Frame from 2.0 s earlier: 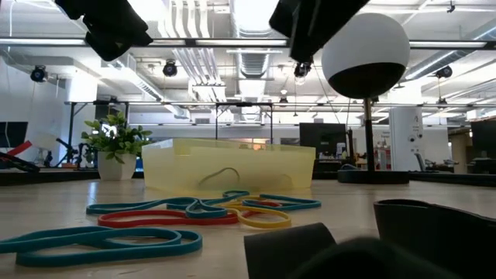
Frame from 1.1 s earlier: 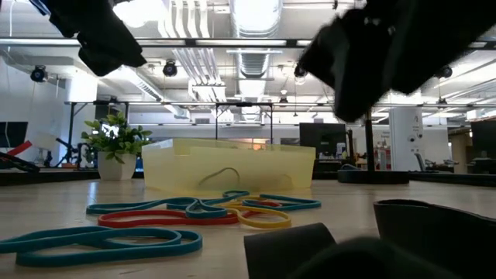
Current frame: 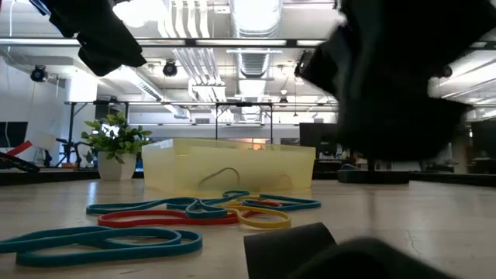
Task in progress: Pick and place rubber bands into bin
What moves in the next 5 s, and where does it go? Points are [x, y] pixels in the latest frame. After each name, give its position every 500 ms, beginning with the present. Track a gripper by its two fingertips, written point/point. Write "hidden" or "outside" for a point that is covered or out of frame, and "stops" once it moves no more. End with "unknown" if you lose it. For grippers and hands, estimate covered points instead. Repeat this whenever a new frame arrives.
wide black band: [399, 128] [253, 74] [248, 112] hidden hidden hidden hidden hidden hidden hidden hidden
robot's left gripper: [143, 63]/[140, 54] [145, 61]/[142, 52] [149, 56]/[145, 46] [150, 58]/[147, 48] [113, 106]/[99, 97] [150, 169]/[143, 168] [169, 187]/[165, 187] [174, 199]/[171, 202] [175, 202]/[171, 204] [169, 205]/[166, 207] [171, 202]/[171, 202]
robot's right gripper: [347, 144]/[347, 144] [247, 78]/[247, 78] [249, 114]/[249, 114] [240, 118]/[248, 121] [254, 106]/[255, 117] [331, 72]/[323, 90] [442, 18]/[416, 50] outside/[460, 26] outside/[462, 29] outside/[463, 28] outside/[461, 27]

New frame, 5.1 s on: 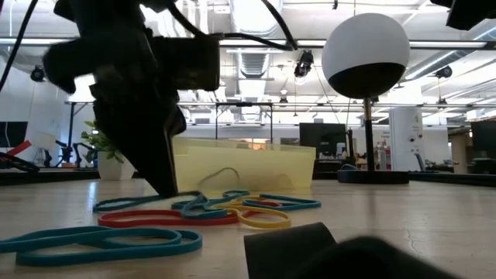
teal rubber band: [164, 205] [195, 117] [208, 115] hidden hidden hidden hidden hidden hidden hidden hidden
teal rubber band: [283, 203] [283, 203] [283, 203] [283, 203] [283, 203] [283, 203] [283, 203] [283, 203] [288, 203] [292, 203] [291, 192]
robot's left gripper: [173, 196]/[173, 196] [198, 87]/[198, 87] [211, 88]/[211, 88] [197, 124]/[198, 124] [197, 86]/[196, 80] [156, 38]/[148, 25] [123, 56]/[114, 44] [119, 36]/[110, 22] [114, 40]/[105, 25] stops
robot's right gripper: outside/[456, 27] [481, 12]/[459, 38] [467, 22]/[451, 44] [462, 17]/[450, 40] [373, 58]/[373, 67] [320, 143]/[321, 147] [307, 167]/[303, 172] [280, 205]/[284, 201] [274, 226]/[275, 218] [295, 221]/[295, 221] [287, 171]/[287, 171]

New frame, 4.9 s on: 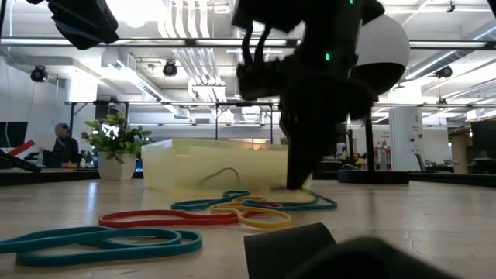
teal rubber band: [293, 201] [284, 157] [273, 143] [262, 129] [255, 120] hidden hidden hidden hidden hidden hidden
robot's left gripper: [115, 40]/[106, 25] [120, 40]/[112, 27] [124, 41]/[117, 28] [124, 40]/[117, 27] [126, 41]/[119, 29] [125, 47]/[118, 35] [129, 46]/[116, 35] [113, 110]/[91, 102] [188, 119]/[170, 115] [216, 136]/[201, 135] [243, 140]/[229, 142]
robot's right gripper: [292, 191]/[292, 191] [274, 110]/[274, 110] [248, 61]/[248, 61] [242, 85]/[242, 85] [244, 94]/[245, 95] [238, 91]/[245, 96] [268, 91]/[268, 101] [334, 82]/[323, 99] [425, 91]/[399, 109] outside/[468, 90] [481, 28]/[457, 61]

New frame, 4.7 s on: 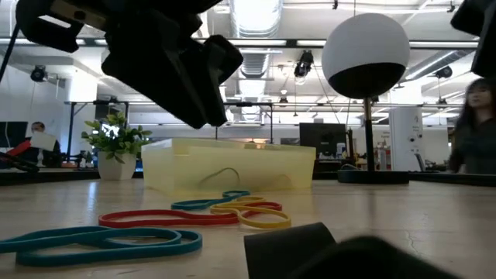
yellow rubber band: [253, 212] [253, 212] [253, 212] [253, 212] [251, 212] [252, 212] [270, 172] [279, 104] [250, 107] hidden hidden
robot's left gripper: [222, 127]/[206, 127] [241, 165]/[224, 169] [237, 191]/[223, 197] [234, 209]/[217, 215] [221, 216]/[208, 220] [208, 233]/[208, 233] [262, 161]/[262, 161] [279, 57]/[279, 57] [242, 78]/[242, 78] [216, 121]/[216, 121] [218, 89]/[218, 85]
robot's right gripper: outside/[479, 77] [484, 26]/[461, 61] [487, 28]/[464, 63] [486, 50]/[465, 78] [486, 62]/[466, 87] [485, 66]/[466, 90] [488, 65]/[470, 90] [488, 79]/[470, 100] [466, 85]/[454, 102] [454, 83]/[446, 101] [398, 104]/[400, 113]

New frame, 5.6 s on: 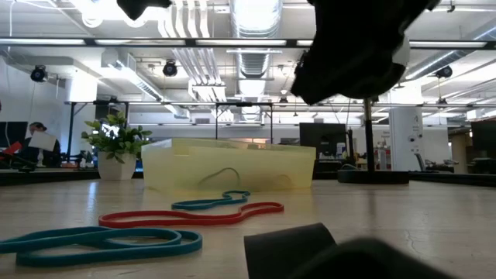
red rubber band: [190, 215] [190, 215] [190, 215] [190, 215] [189, 215] [205, 216] [245, 217] [266, 216] [253, 215] [235, 218] [235, 218]
robot's left gripper: [172, 5]/outside [133, 28]/[129, 13] [127, 23]/[118, 5] [129, 32]/[120, 12] [129, 24]/[118, 3] [110, 7]/outside [106, 4]/outside [108, 5]/outside [109, 2]/outside [114, 0]/outside [117, 9]/outside
robot's right gripper: [296, 98]/[306, 105] [326, 122]/[320, 136] [254, 169]/[258, 173] [275, 205]/[283, 205] [264, 209]/[266, 205] [261, 260]/[259, 251] [333, 261]/[323, 254] [372, 255]/[371, 255] [307, 121]/[307, 121] [279, 45]/[279, 45] [296, 102]/[290, 106]

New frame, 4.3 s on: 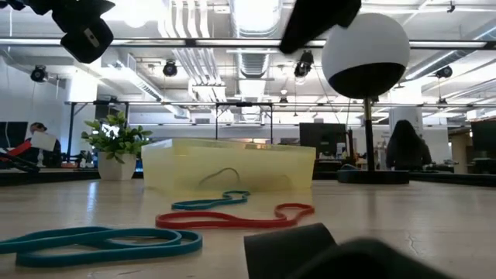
red rubber band: [235, 218] [235, 218] [235, 218] [235, 218] [235, 218] [235, 219] [244, 221] [248, 222] [252, 222] [255, 223] [247, 221]
robot's left gripper: [111, 4]/outside [115, 7]/outside [121, 8]/outside [117, 3]/outside [116, 6]/outside [116, 7]/outside [114, 6]/outside [106, 0]/outside [106, 0]/outside outside outside
robot's right gripper: [283, 61]/[283, 61] [285, 70]/[284, 72] [299, 149]/[285, 150] [296, 182]/[280, 179] [321, 206]/[297, 202] [319, 227]/[296, 222] [353, 250]/[320, 239] outside/[324, 263] outside outside [285, 200]/[285, 200]

